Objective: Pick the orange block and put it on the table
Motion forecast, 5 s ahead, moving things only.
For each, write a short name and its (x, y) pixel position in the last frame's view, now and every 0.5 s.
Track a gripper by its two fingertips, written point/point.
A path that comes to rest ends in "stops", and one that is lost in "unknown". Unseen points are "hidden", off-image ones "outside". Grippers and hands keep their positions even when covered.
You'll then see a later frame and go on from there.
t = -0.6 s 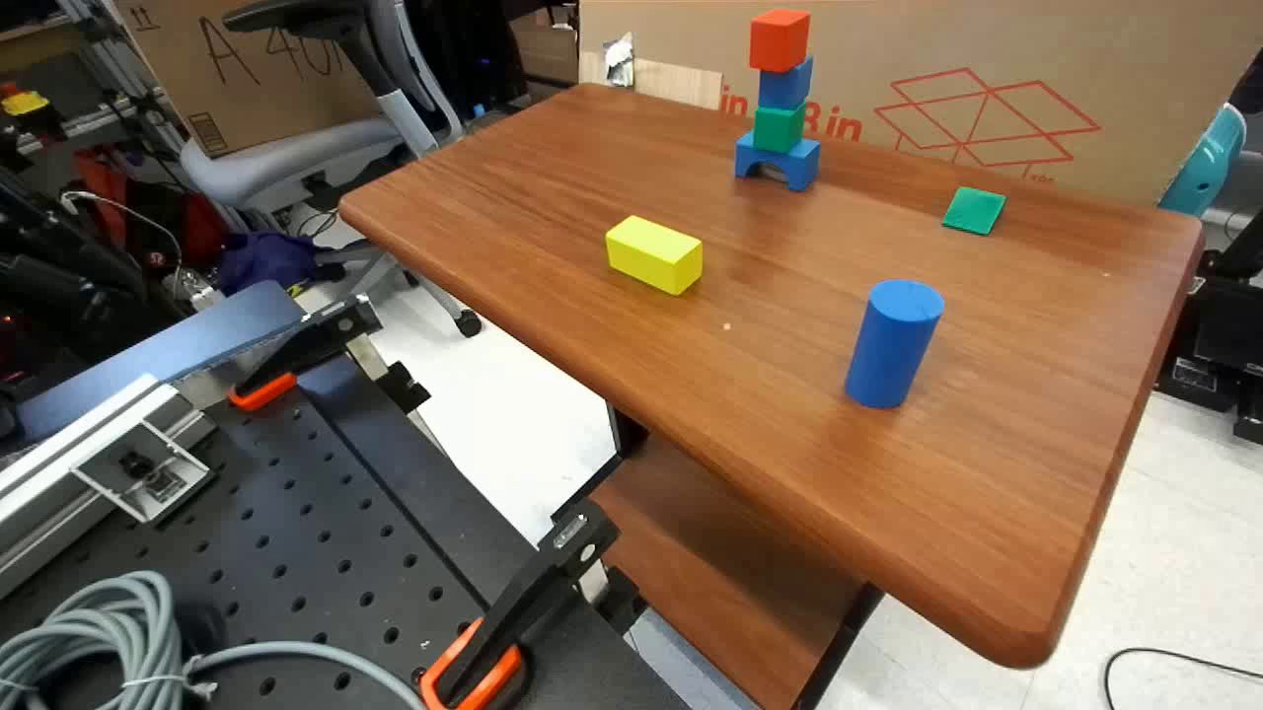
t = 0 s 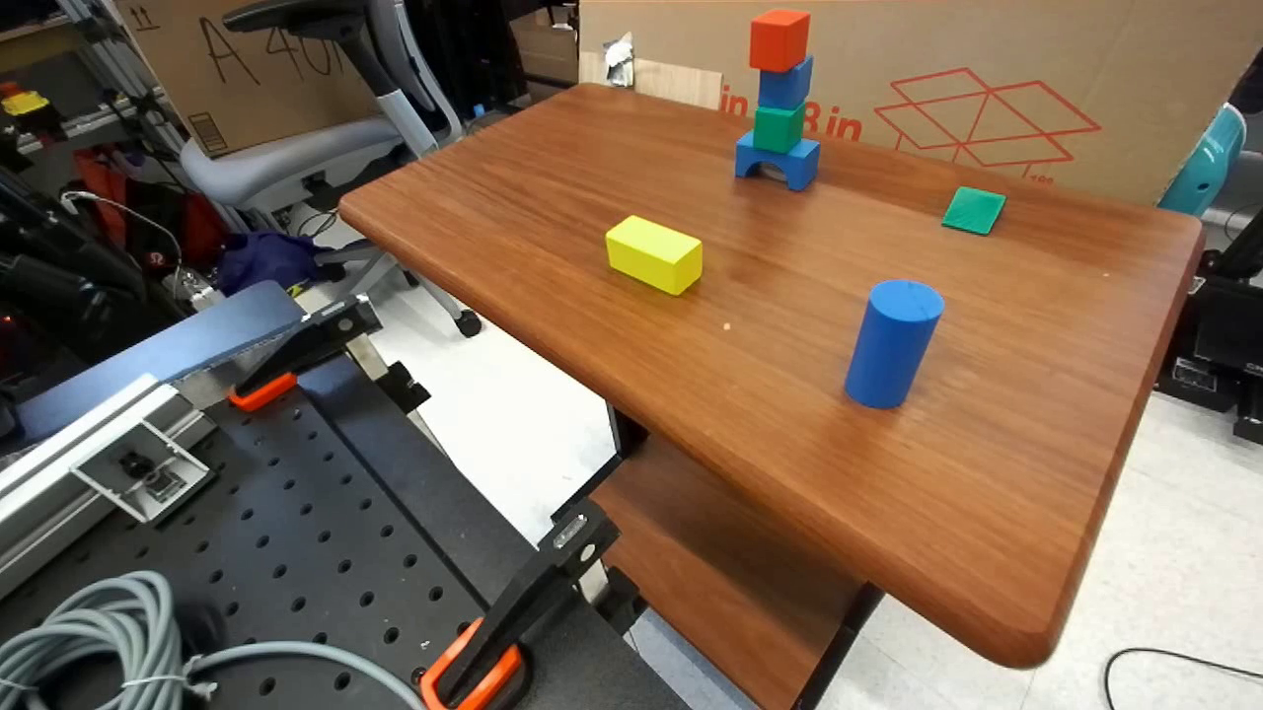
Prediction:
orange block: (780, 41) (780, 41) (780, 41) (780, 41) (780, 41) (780, 41) (780, 41) (780, 41) (780, 41) (765, 37) (752, 0)
gripper: outside outside outside outside outside (852, 3)/outside outside (844, 11)/(736, 5) (804, 32)/(723, 26) (778, 58)/(742, 54) (766, 6)/(731, 3)

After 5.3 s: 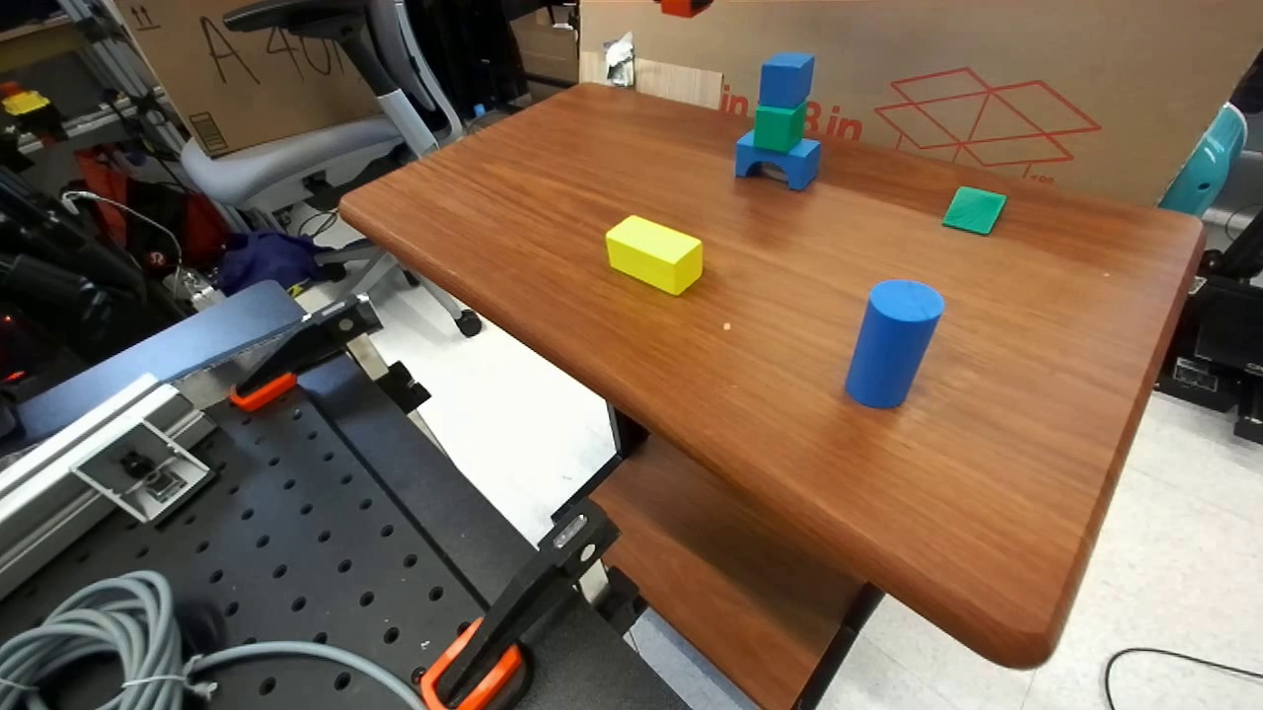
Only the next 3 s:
orange block: (685, 0) (577, 65) (535, 128) (534, 153) (533, 178) stops
gripper: (696, 10)/(665, 5) (588, 84)/(560, 78) (553, 142)/(526, 139) (544, 187)/(518, 183) (569, 170)/(524, 164) outside outside

